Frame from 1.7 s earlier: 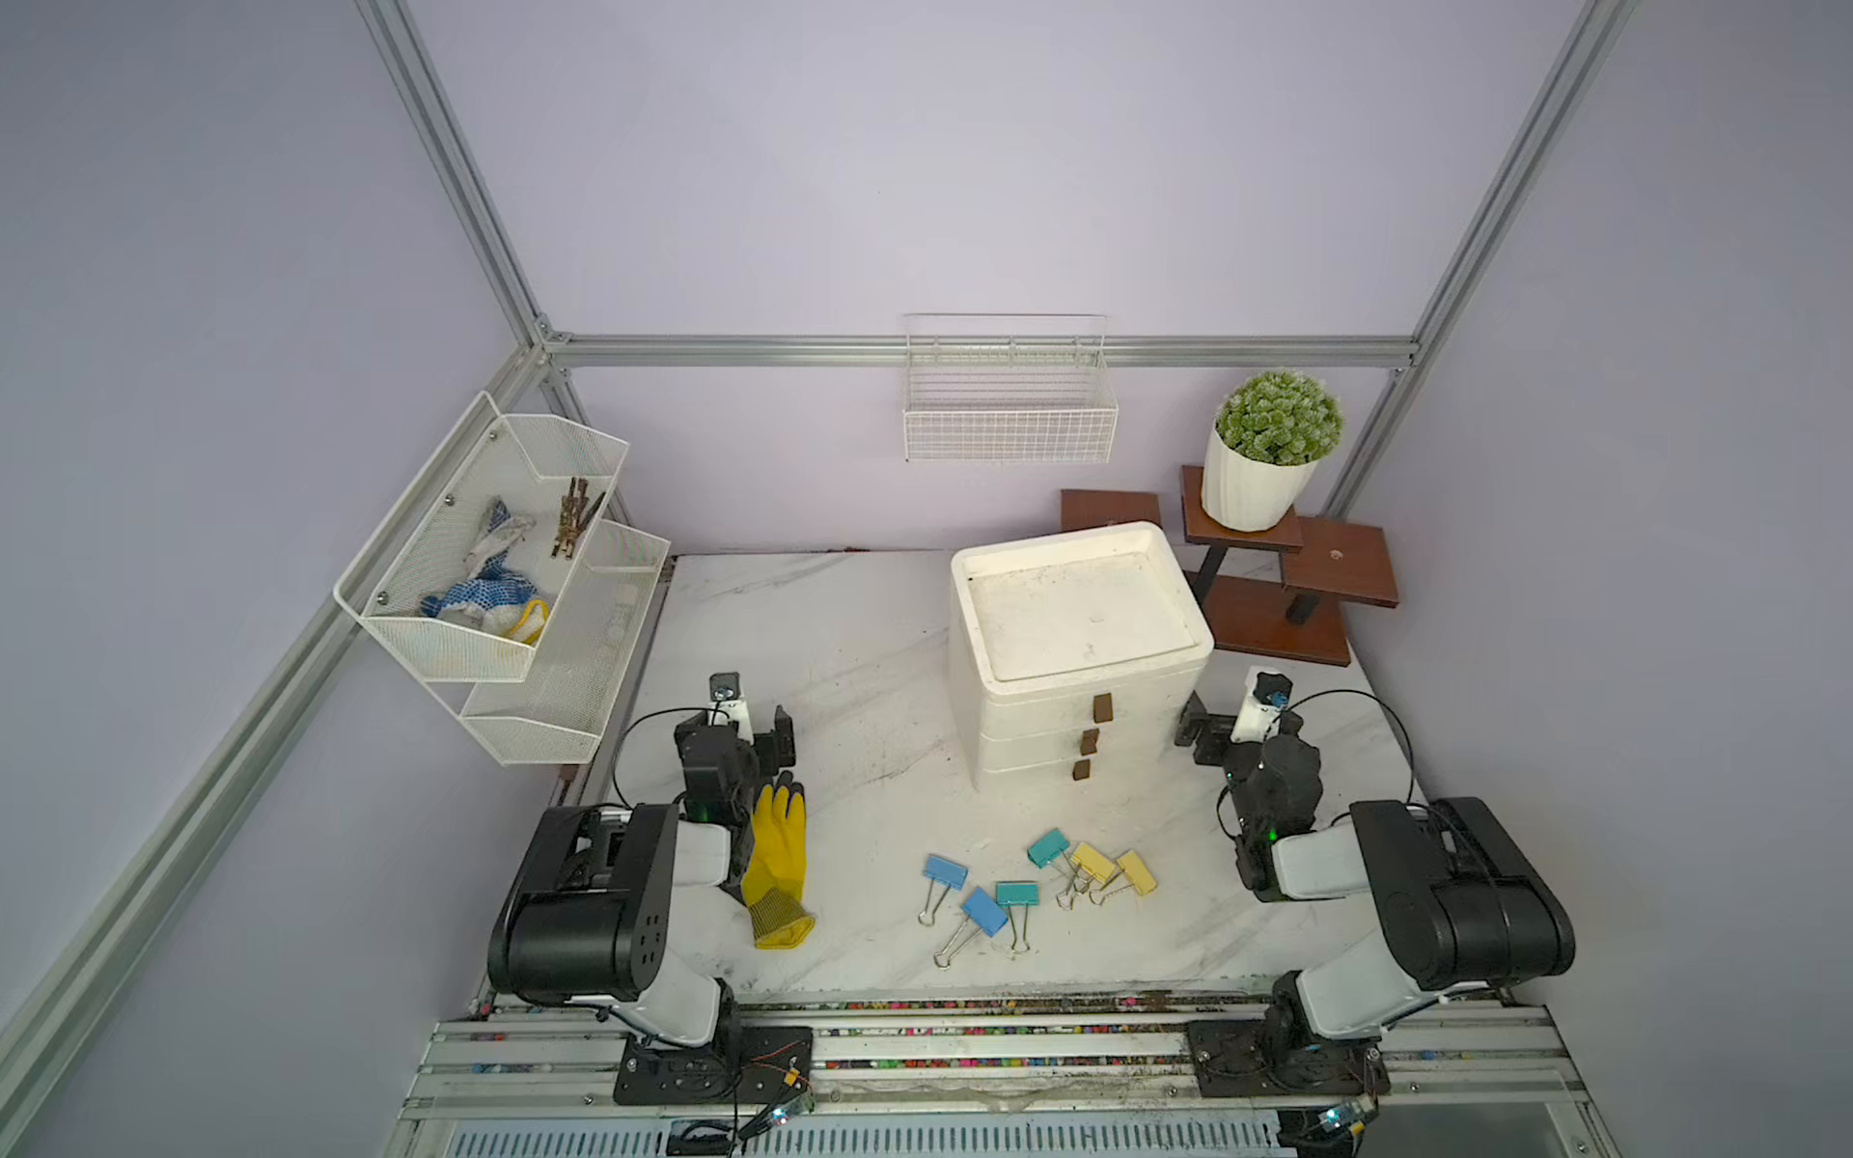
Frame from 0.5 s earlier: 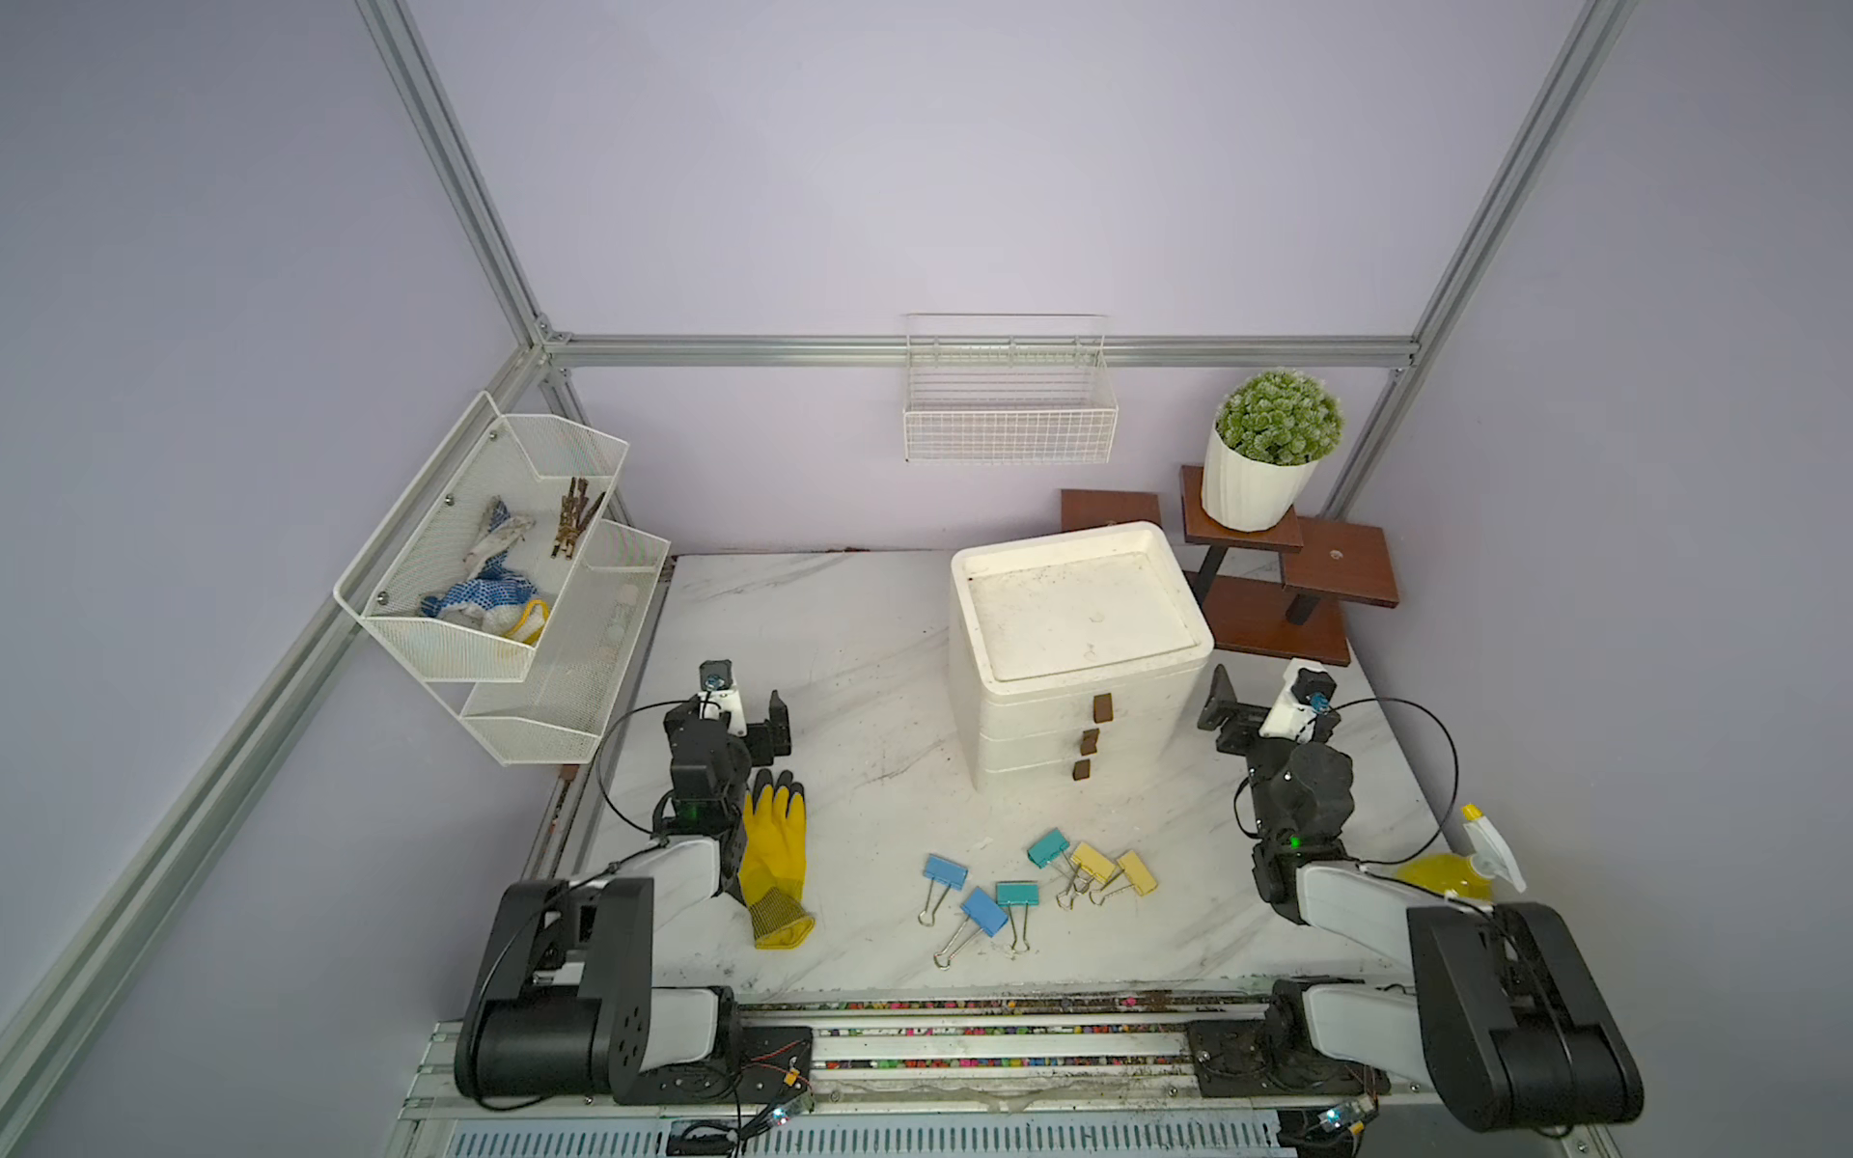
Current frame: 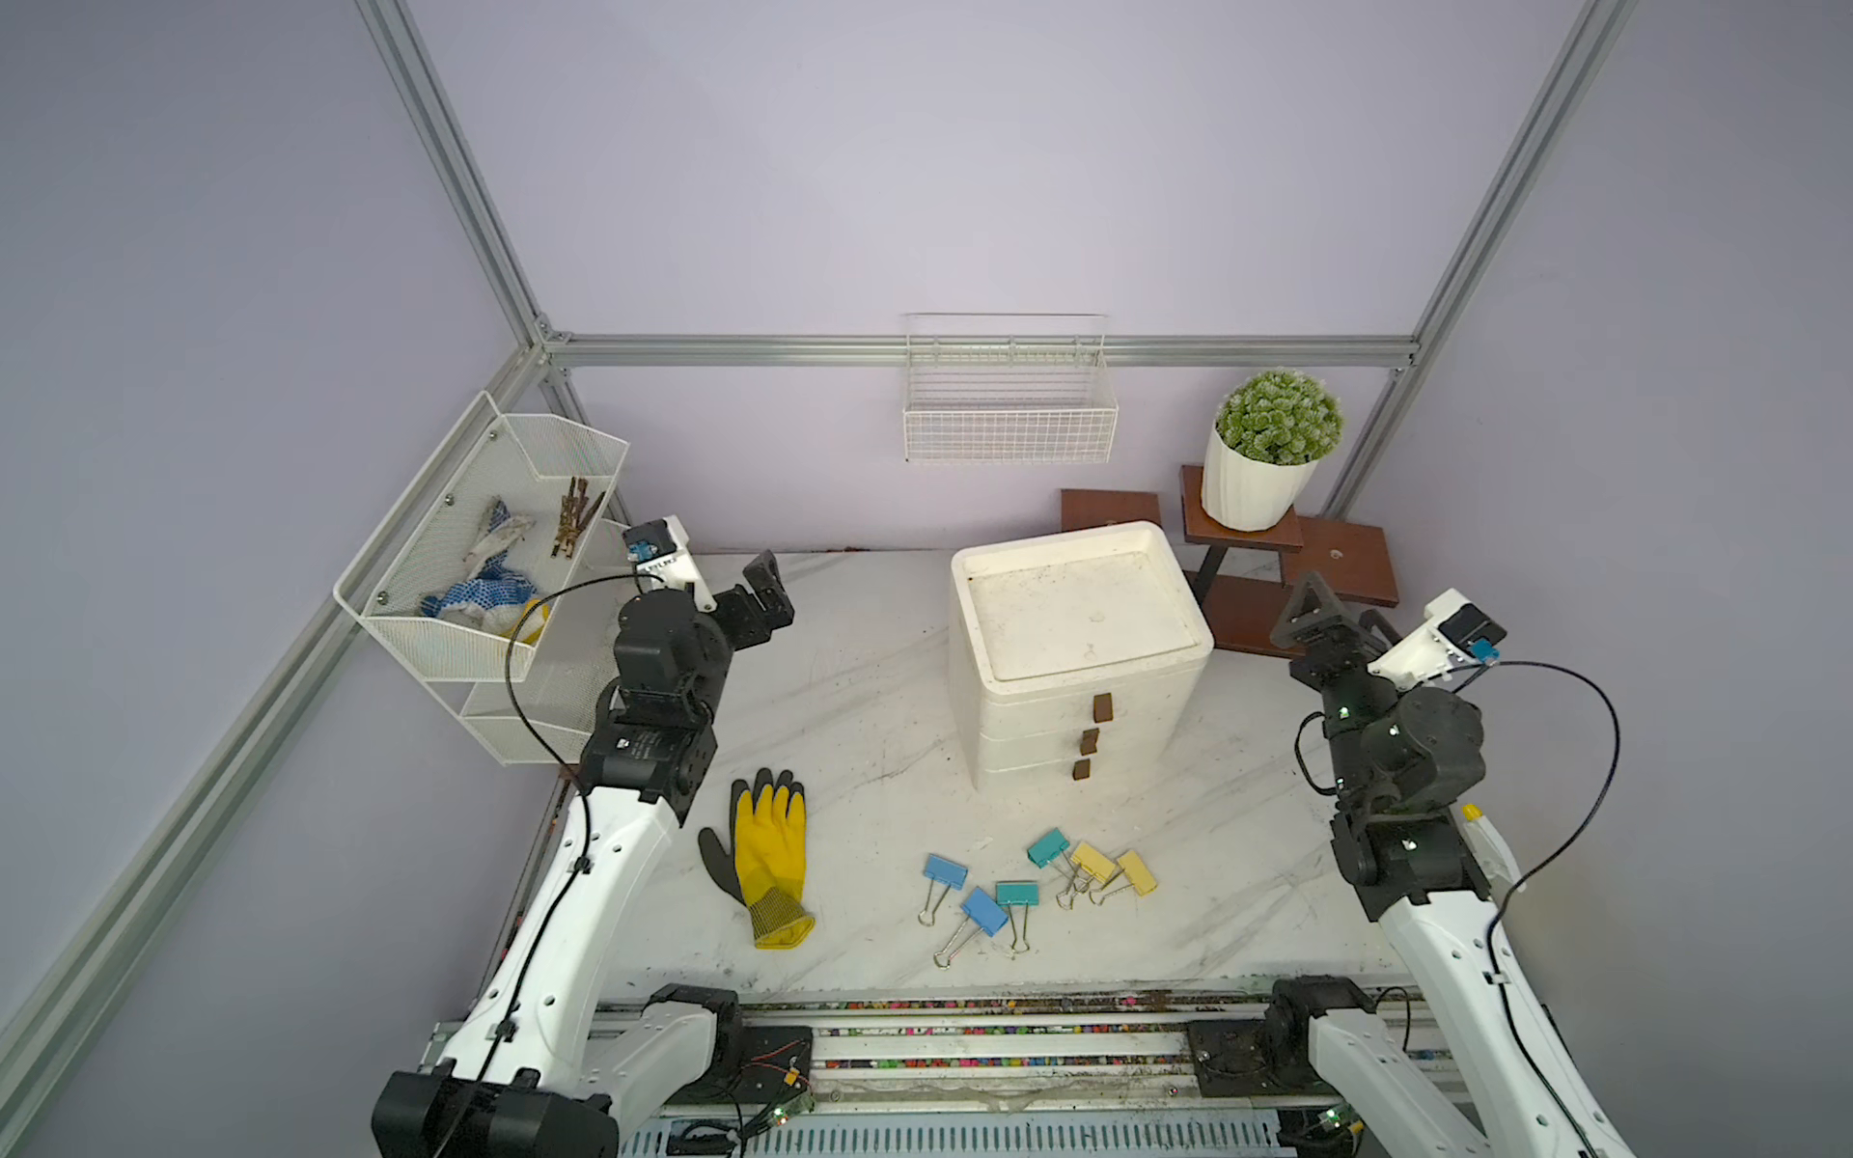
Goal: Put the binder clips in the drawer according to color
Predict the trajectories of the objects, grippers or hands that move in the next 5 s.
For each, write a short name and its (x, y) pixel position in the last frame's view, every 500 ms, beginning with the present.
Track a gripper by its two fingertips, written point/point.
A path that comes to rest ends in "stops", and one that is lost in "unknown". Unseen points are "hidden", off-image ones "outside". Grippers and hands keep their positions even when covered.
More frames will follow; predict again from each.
white drawer cabinet: (1077, 654) (1077, 654) (1077, 654) (1077, 654) (1077, 654) (1075, 653) (1045, 648) (995, 635) (982, 622) stops
white drawer with brown handle: (1086, 666) (1086, 666) (1086, 666) (1086, 666) (1086, 666) (1084, 665) (1049, 658) (995, 643) (984, 631) stops
white drawer with brown handle: (1074, 698) (1074, 698) (1074, 698) (1074, 698) (1074, 698) (1072, 697) (1041, 691) (992, 677) (982, 663) stops
robot's left gripper: (694, 582)/(771, 557) (728, 670)/(777, 626) (828, 738)/(885, 707) (900, 778)/(958, 758) (962, 781)/(1016, 761) (967, 760)/(1021, 739) (945, 748)/(998, 725) (898, 728)/(946, 701) (896, 731)/(945, 705) (871, 751)/(921, 725) (826, 767)/(880, 741)
robot's right gripper: (1301, 574)/(1360, 612) (1253, 626)/(1289, 670) (1179, 699)/(1207, 728) (1092, 746)/(1112, 766) (1213, 670)/(1238, 708) (1221, 639)/(1239, 682) (1161, 626)/(1174, 665) (1093, 592)/(1107, 629) (1099, 612)/(1113, 646) (1051, 722)/(1066, 745) (990, 694)/(1008, 712)

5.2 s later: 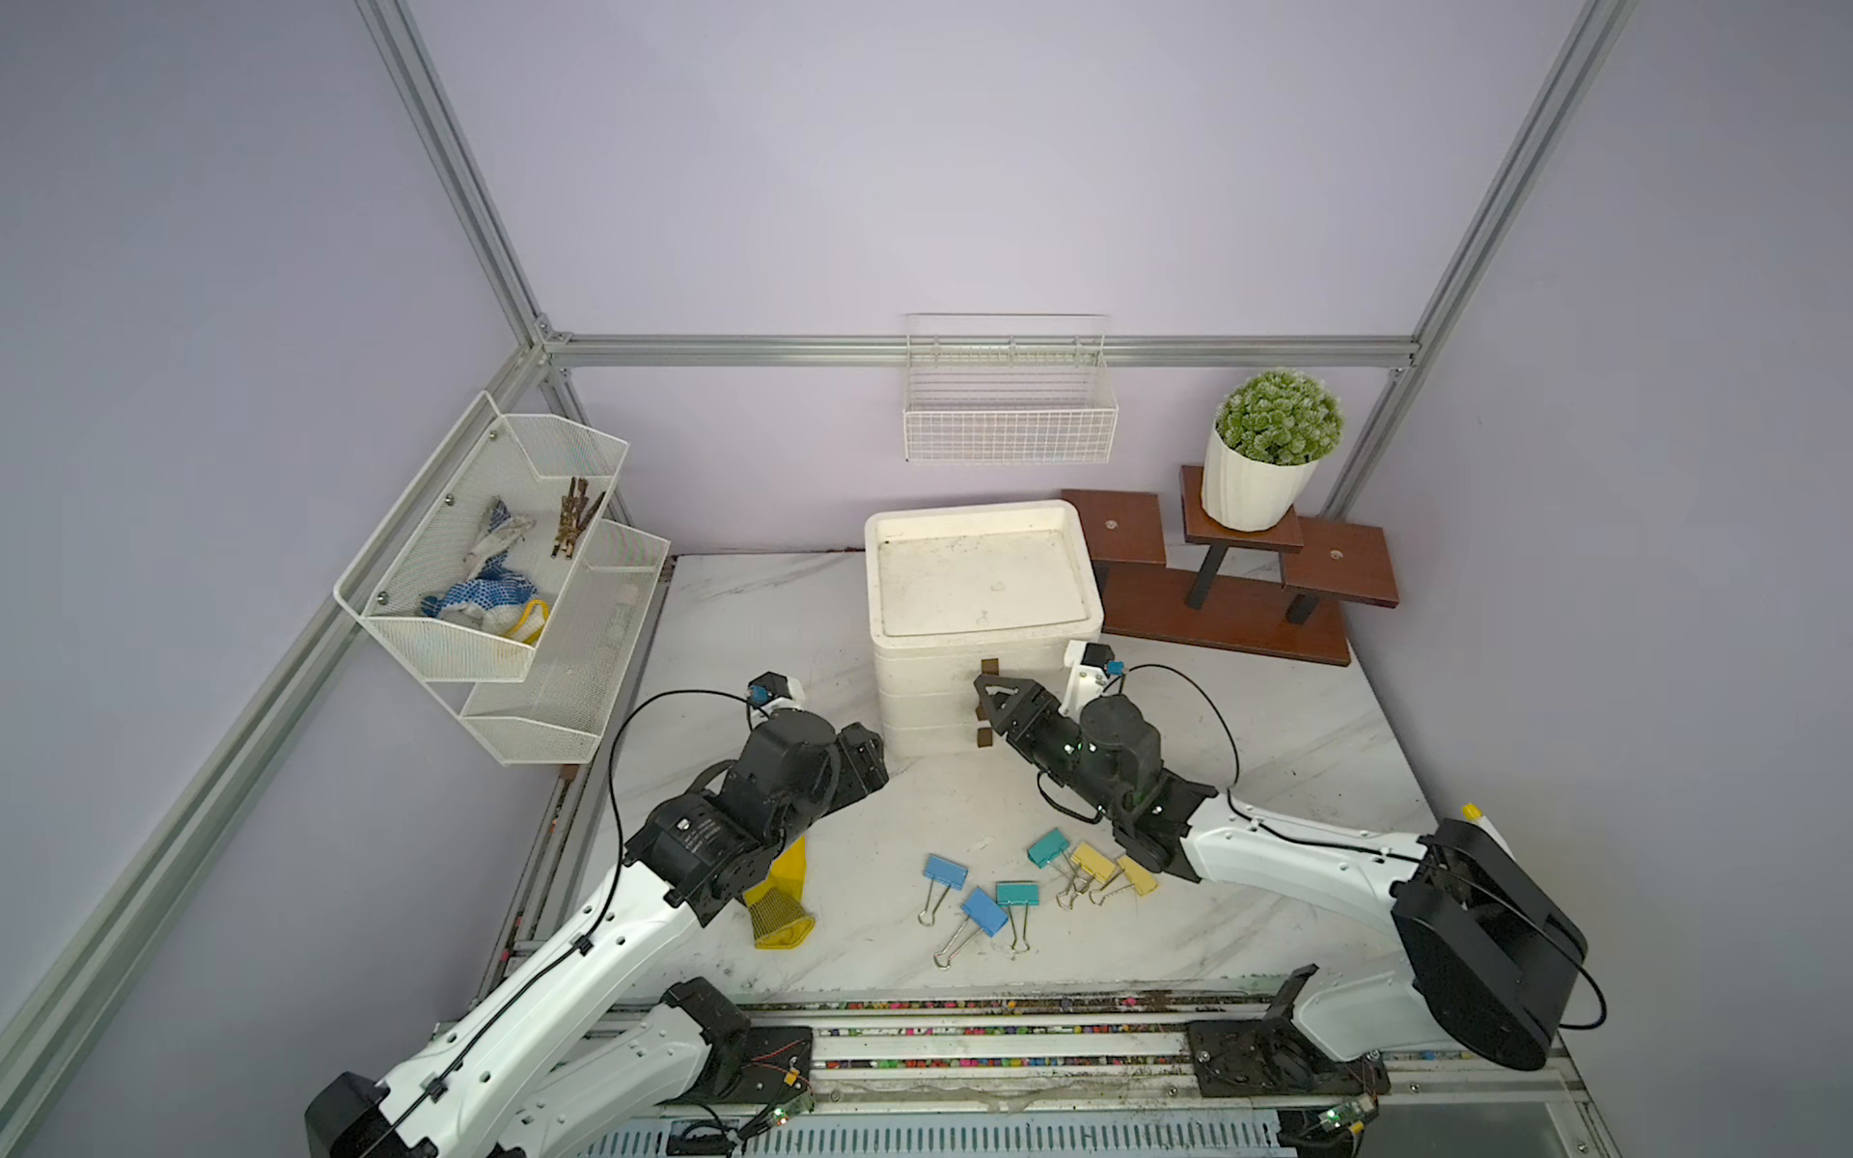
white drawer with brown handle: (984, 631) (984, 631) (984, 629) (987, 631) (999, 664) (1007, 688) stops
robot's left gripper: (825, 768)/(880, 741) (820, 767)/(875, 740) (819, 761)/(873, 734) (819, 760)/(873, 734) (823, 757)/(877, 731) (825, 758)/(879, 731) (826, 758)/(881, 731) (811, 768)/(870, 738) (797, 794)/(857, 760) stops
robot's right gripper: (978, 680)/(995, 697) (976, 665)/(991, 684) (979, 668)/(994, 687) (989, 672)/(991, 674) (1017, 718)/(1018, 719) (1035, 758)/(1037, 760) (1030, 763)/(1039, 773) (1141, 803)/(1182, 839) (1125, 835)/(1174, 894) (1118, 844)/(1160, 897) (1131, 854)/(1158, 888)

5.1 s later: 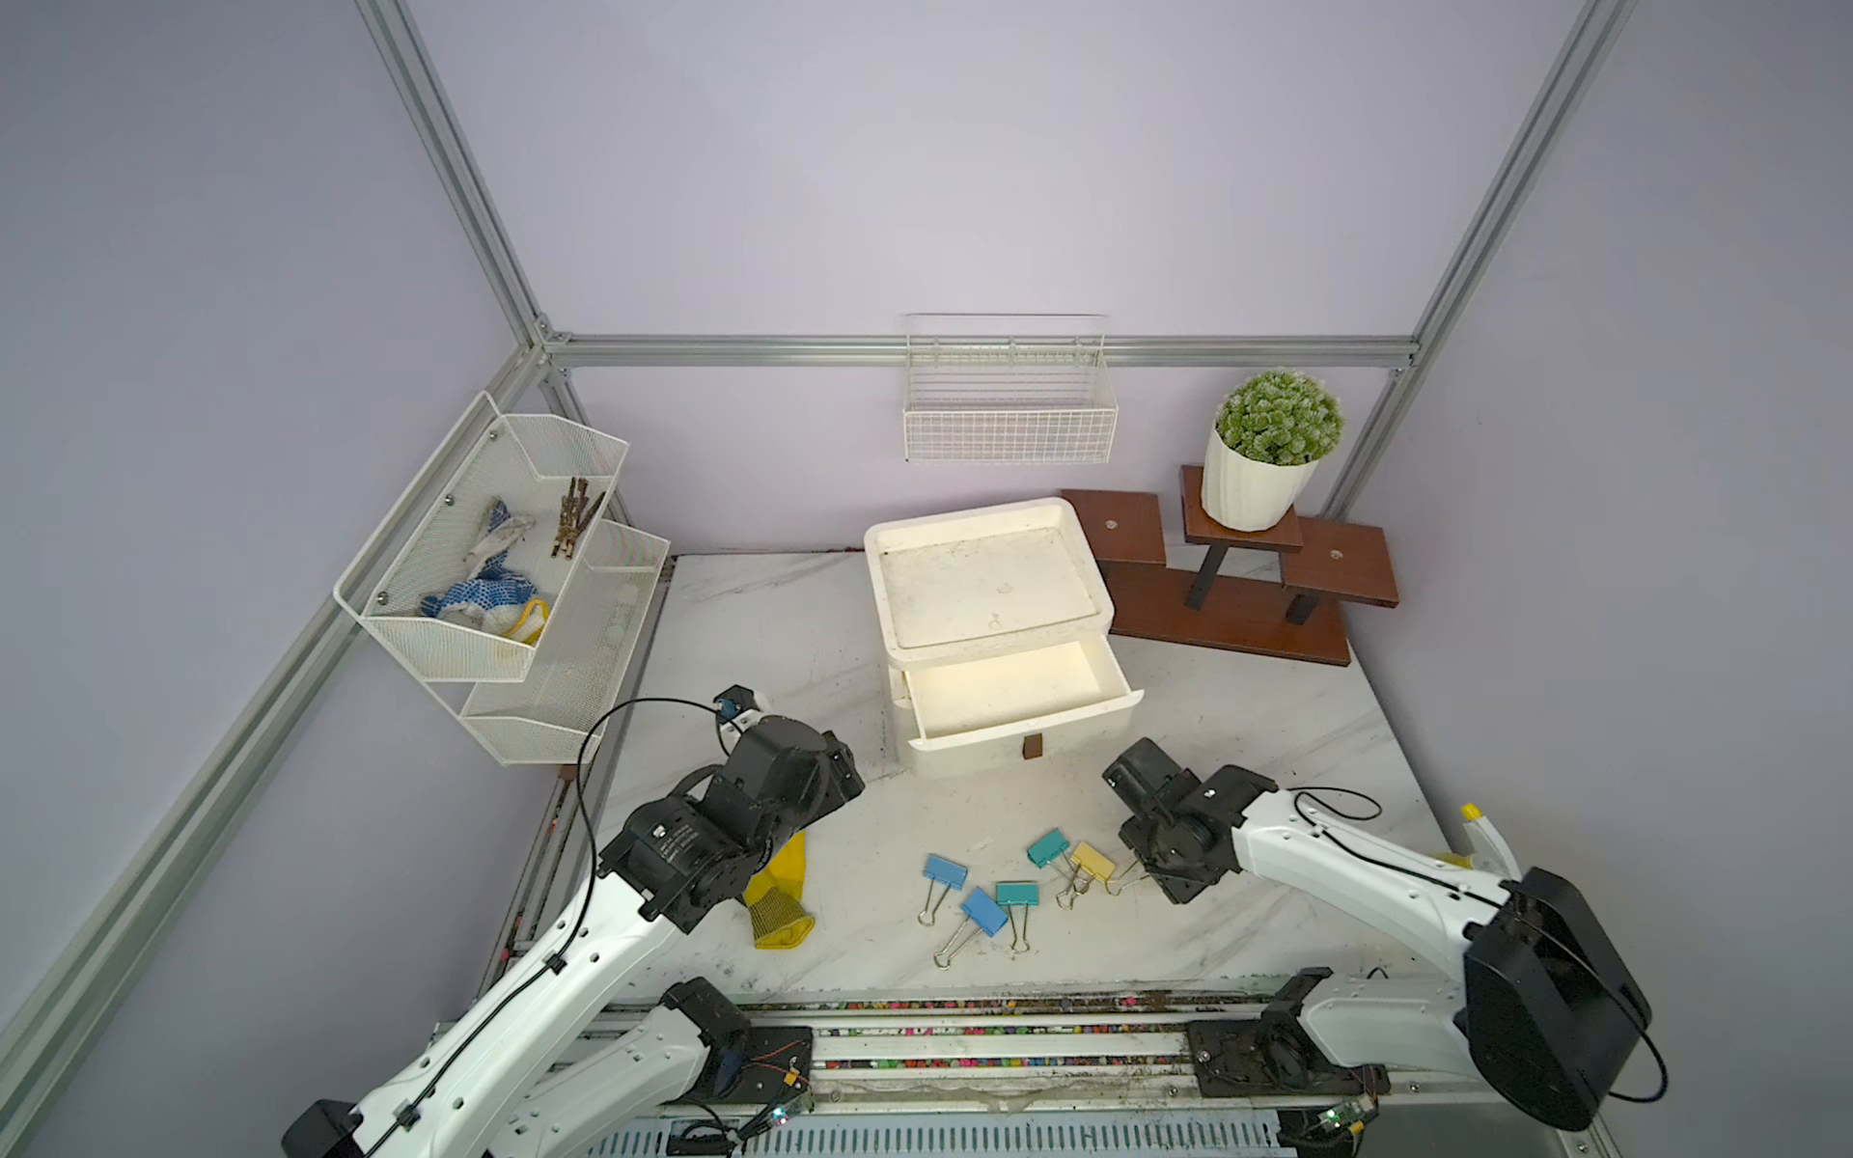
yellow binder clip: (1138, 866) (1124, 695) hidden hidden hidden (1031, 692) stops
yellow binder clip: (1089, 868) (1089, 868) (1089, 868) (1089, 868) (1089, 868) (1089, 868) (1089, 868) (1089, 868) (1092, 870) (1100, 874) (1170, 721)
robot's right gripper: (1145, 841)/(1173, 876) (1138, 643)/(1175, 665) (1012, 652)/(1054, 662) (1009, 673)/(1051, 682) (1010, 670)/(1068, 681) (1113, 705)/(1172, 724) (1087, 861)/(1145, 889) (1066, 849)/(1124, 881) (1076, 845)/(1126, 874) (1105, 847)/(1141, 870) (1173, 680)/(1210, 706)

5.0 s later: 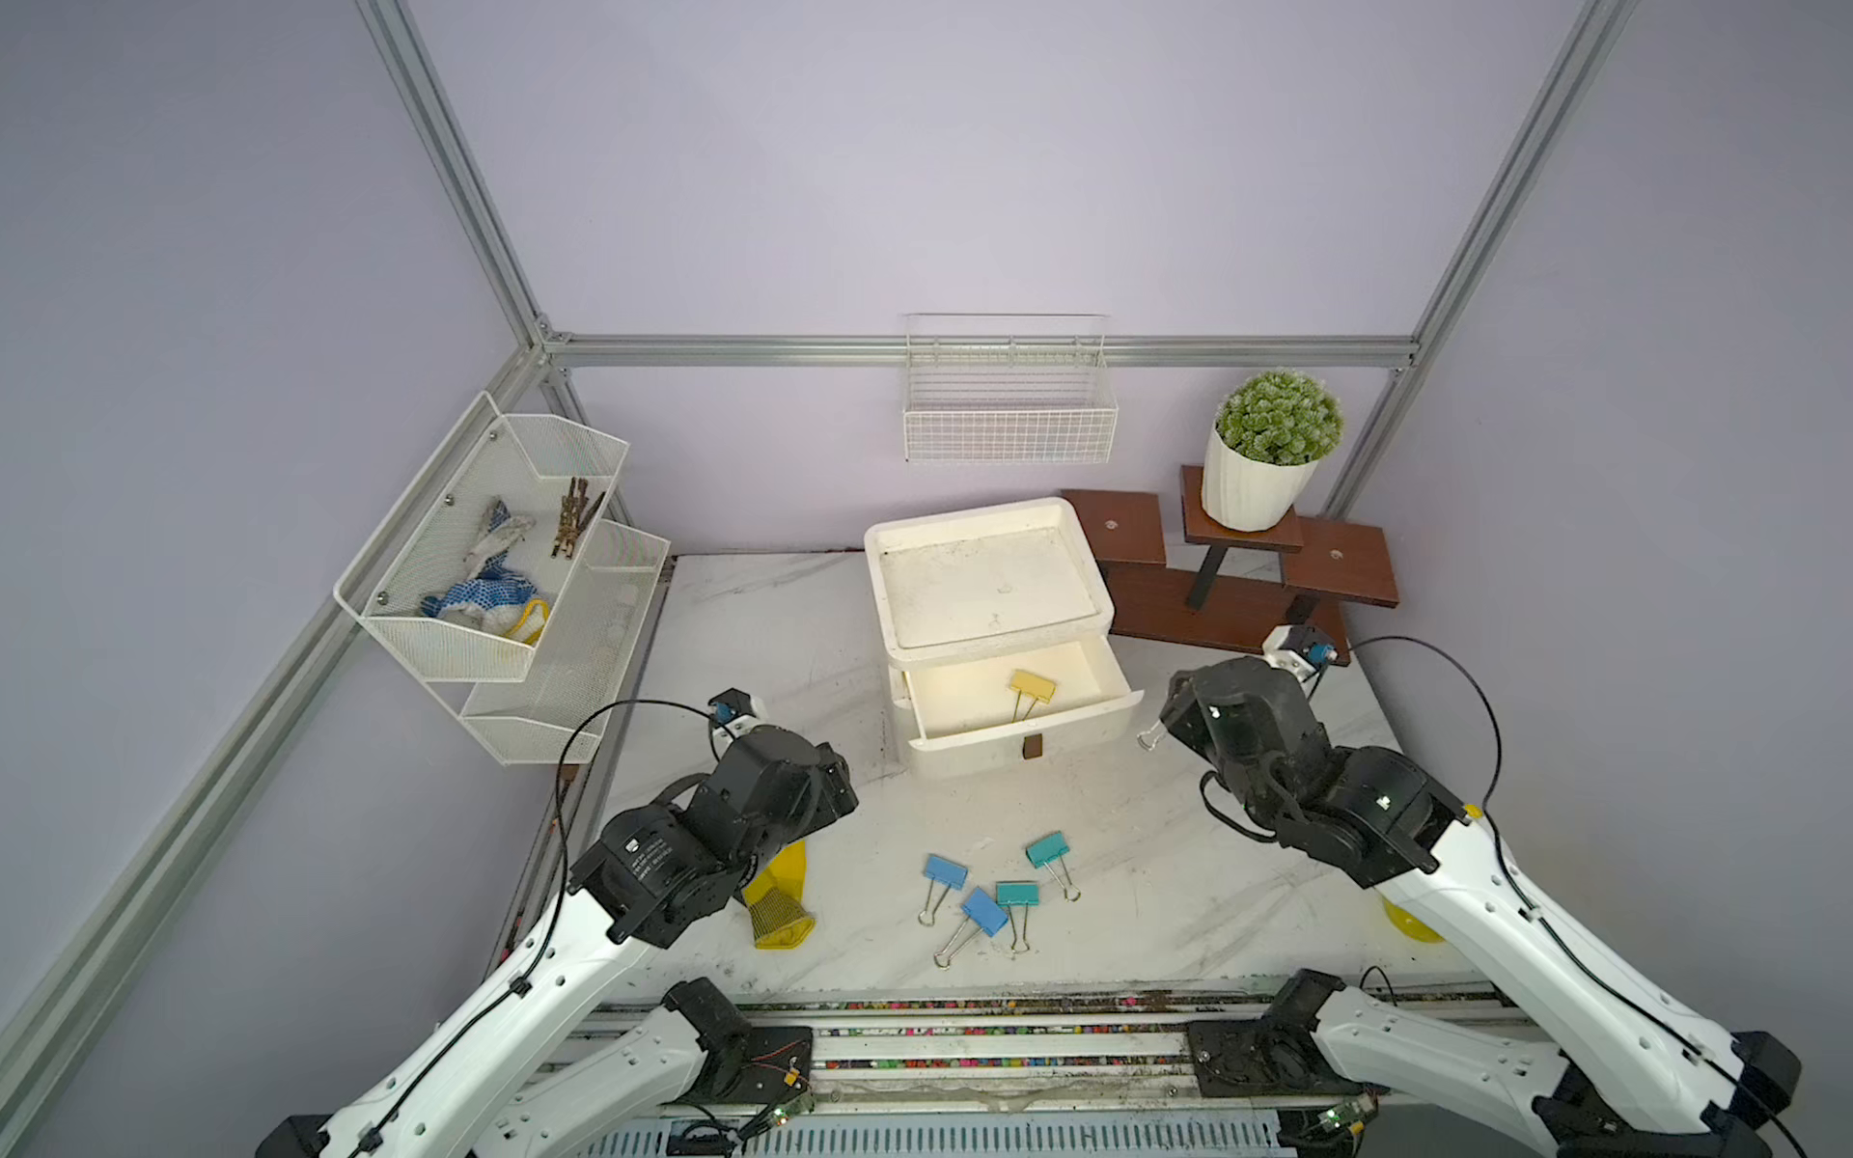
white drawer with brown handle: (1010, 698) (1010, 698) (1010, 698) (1010, 698) (1010, 698) (1004, 687) (998, 673) (992, 649) (991, 637) stops
yellow binder clip: (1031, 692) (1031, 692) hidden (1031, 692) (1031, 692) (1026, 683) (1021, 671) (1016, 654) hidden hidden hidden
yellow binder clip: (1170, 721) (1042, 686) hidden (1022, 698) (1022, 698) (1017, 688) (1012, 677) (1007, 660) hidden hidden hidden
robot's right gripper: (1173, 680)/(1210, 706) (1031, 660)/(1071, 672) (1011, 659)/(1071, 672) (1043, 746)/(1071, 749) (1014, 765)/(1040, 768) (1024, 750)/(1030, 751) (1013, 724)/(1016, 724) (1000, 685)/(1002, 685) (986, 677)/(1005, 681) (994, 736)/(1026, 742) (988, 725)/(1006, 729)

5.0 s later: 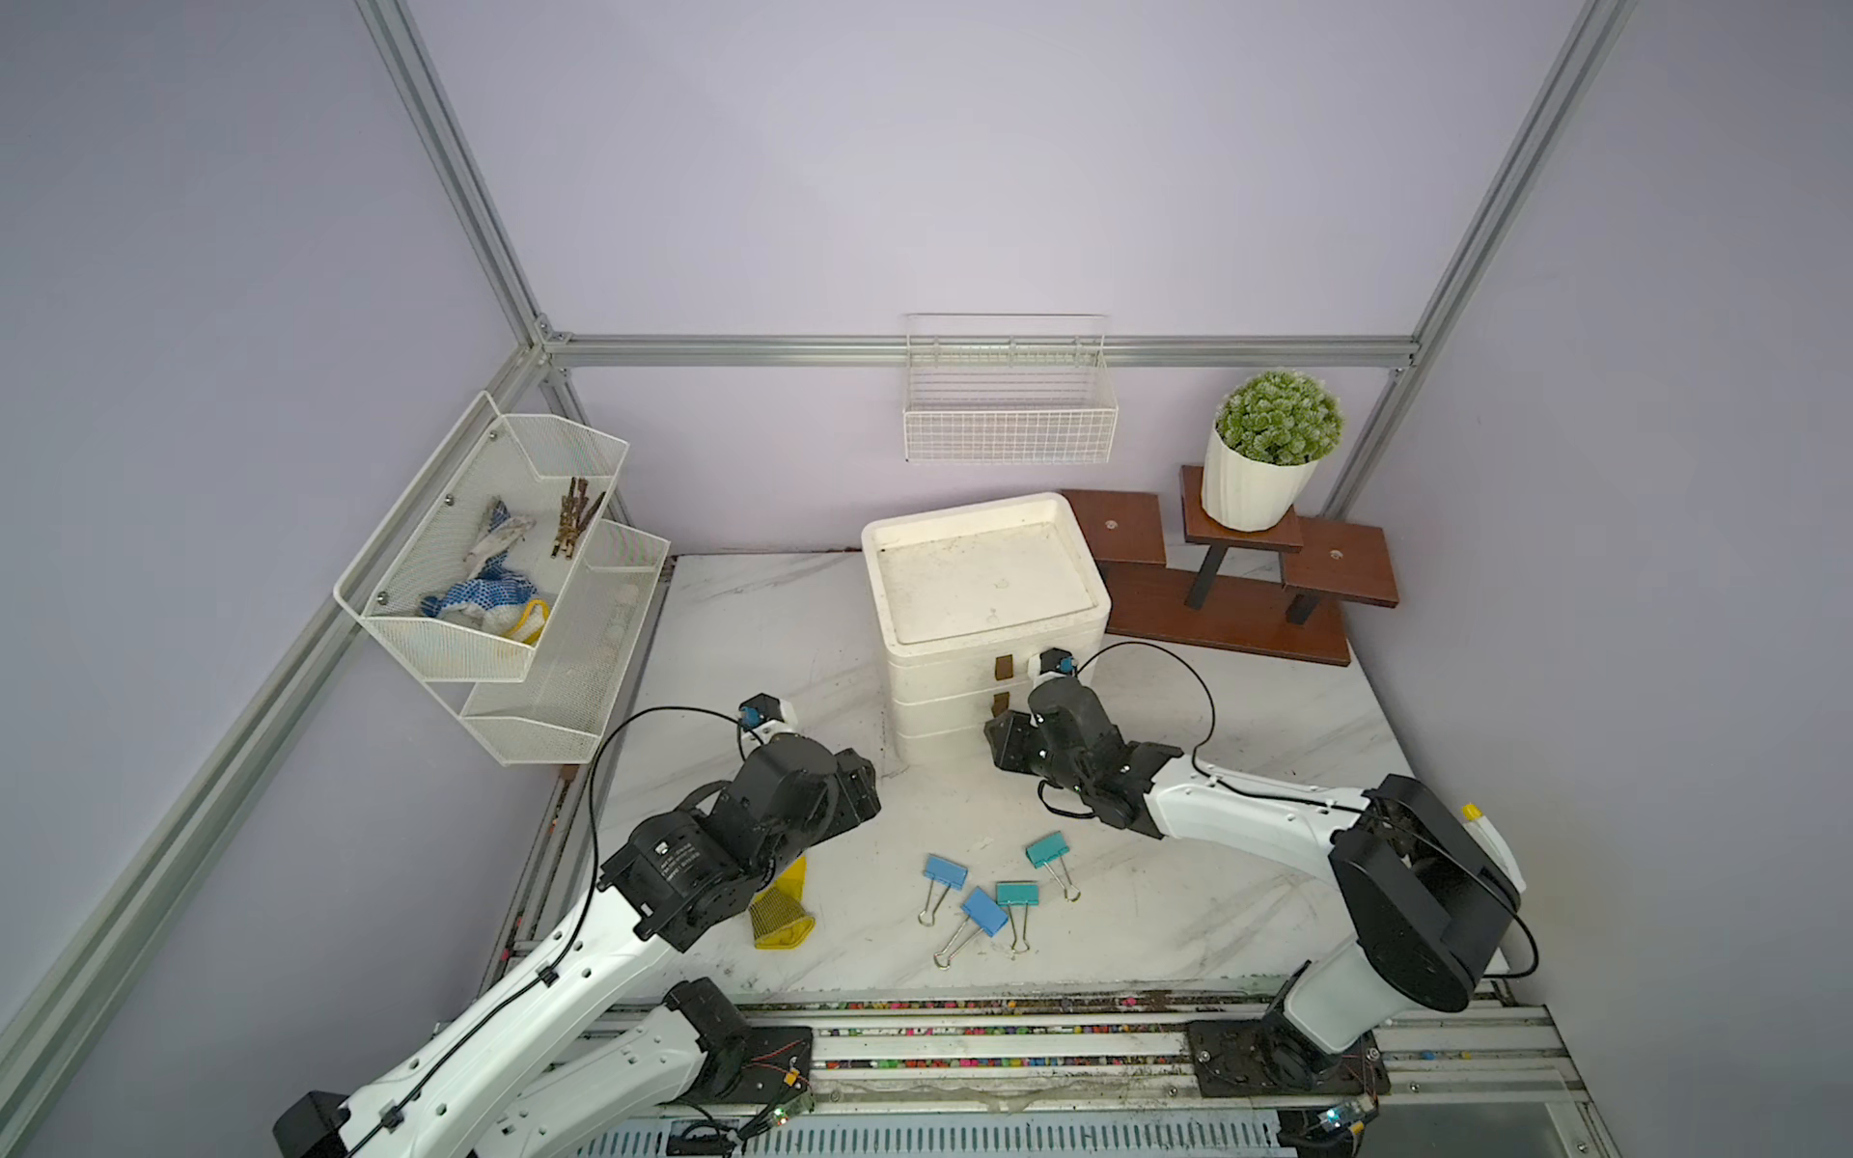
white drawer with brown handle: (987, 663) (987, 663) (987, 663) (987, 663) (987, 663) (1001, 698) (1013, 721) stops
robot's left gripper: (816, 794)/(873, 769) (816, 795)/(872, 768) (815, 794)/(871, 767) (813, 794)/(869, 766) (813, 794)/(869, 767) (815, 812)/(871, 786) (826, 832)/(881, 807) (893, 875)/(964, 863) (916, 872)/(984, 874) (914, 877)/(974, 879) (932, 870)/(972, 872)
robot's right gripper: (988, 725)/(1006, 729) (1011, 728)/(1012, 729) (994, 716)/(1019, 725) (992, 707)/(1008, 715) (1004, 711)/(1006, 712) (1030, 751)/(1032, 752) (1047, 779)/(1050, 780) (1083, 746)/(1129, 767) (1129, 753)/(1177, 774) stops

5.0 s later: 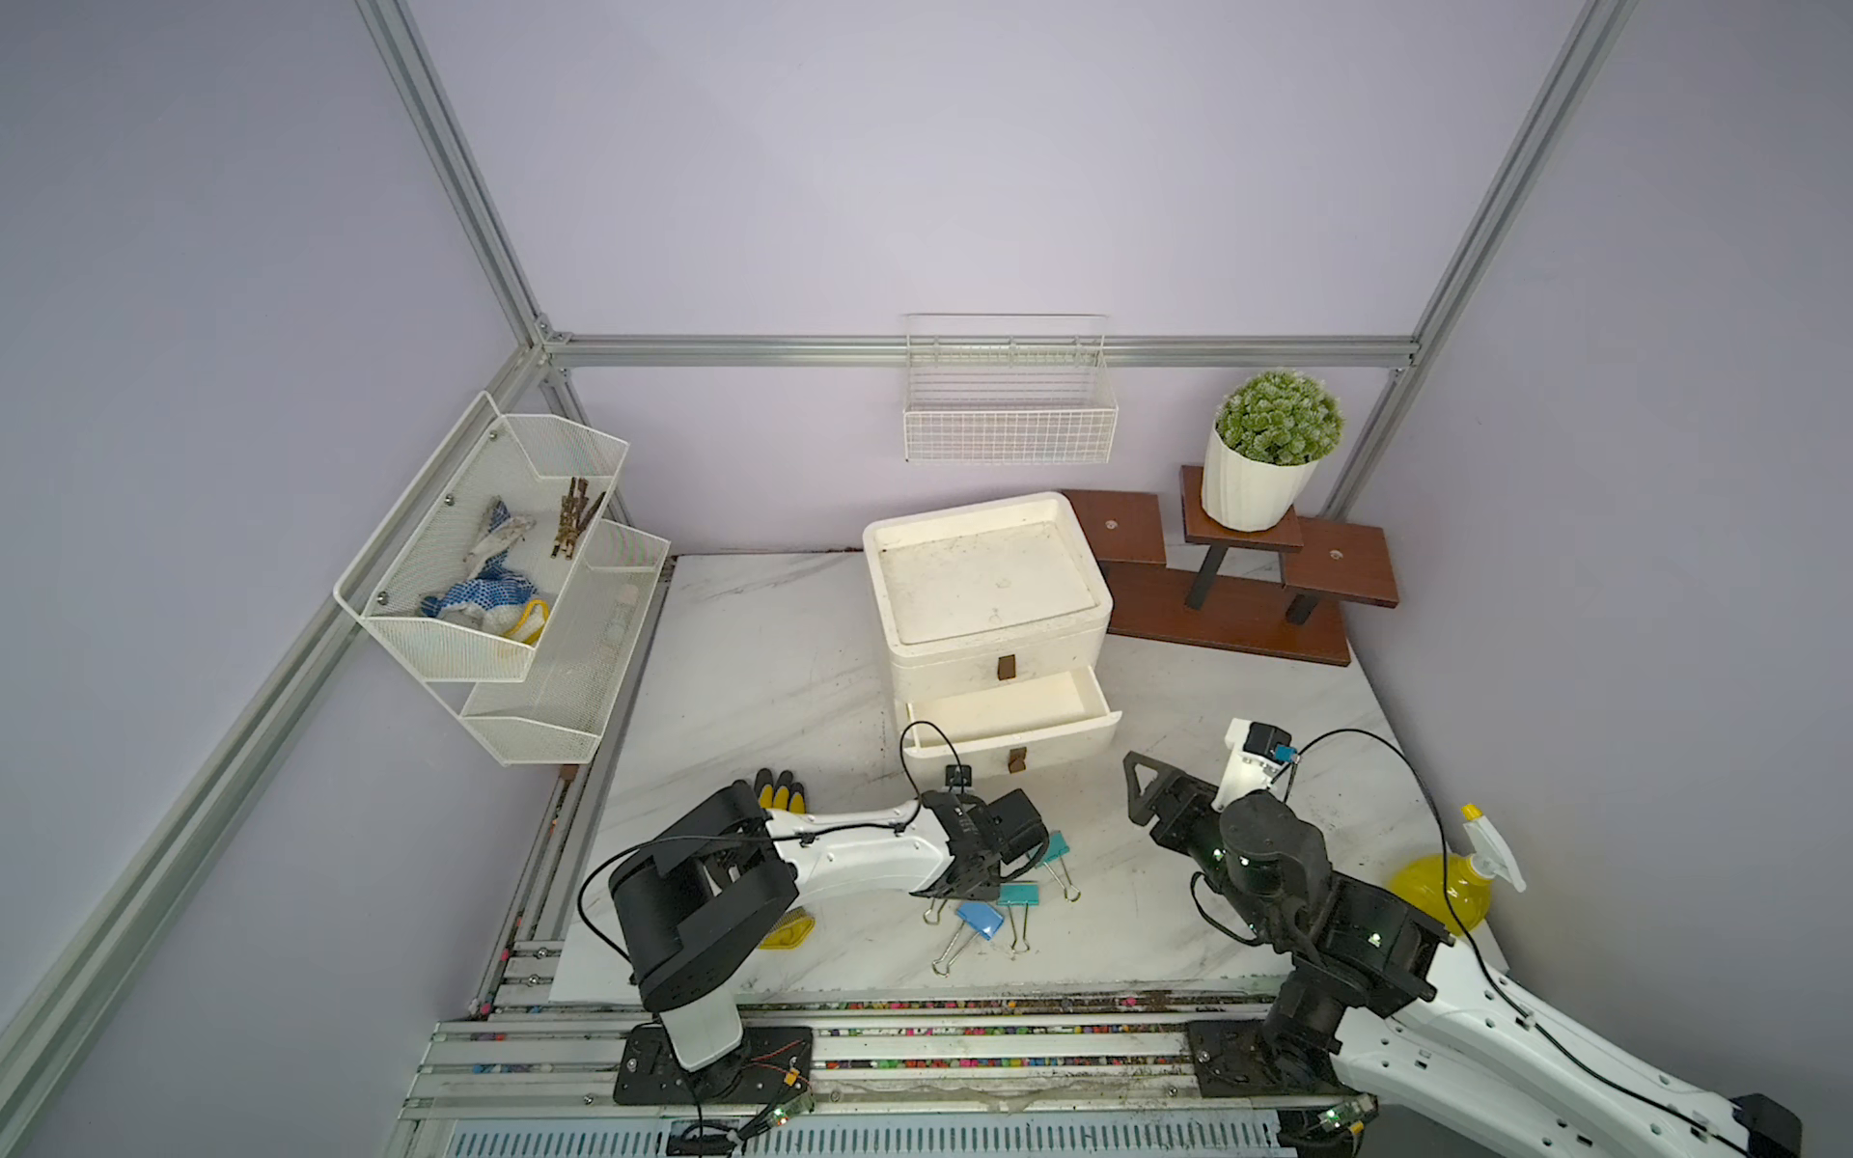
blue binder clip: (947, 880) hidden hidden hidden hidden hidden hidden (990, 721) stops
blue binder clip: (973, 926) (973, 926) (973, 924) (973, 924) (973, 924) (973, 924) (973, 924) (973, 924) (973, 924) (991, 884) (1016, 831)
robot's left gripper: (933, 870)/(972, 871) (978, 831)/(1023, 836) (951, 704)/(996, 699) (964, 694)/(1006, 688) (976, 686)/(1016, 681) (966, 694)/(1039, 683) (936, 754)/(1012, 761) (945, 890)/(1012, 914) (957, 903)/(1017, 932) (969, 905)/(1003, 925) (1026, 739)/(1067, 757)
robot's right gripper: (1127, 757)/(1174, 777) (1130, 756)/(1176, 776) (1132, 754)/(1178, 774) (1138, 753)/(1183, 772) (1143, 752)/(1187, 772) (1141, 753)/(1185, 773) (1144, 755)/(1192, 776) (1182, 722)/(1235, 736) (1180, 741)/(1235, 752) stops

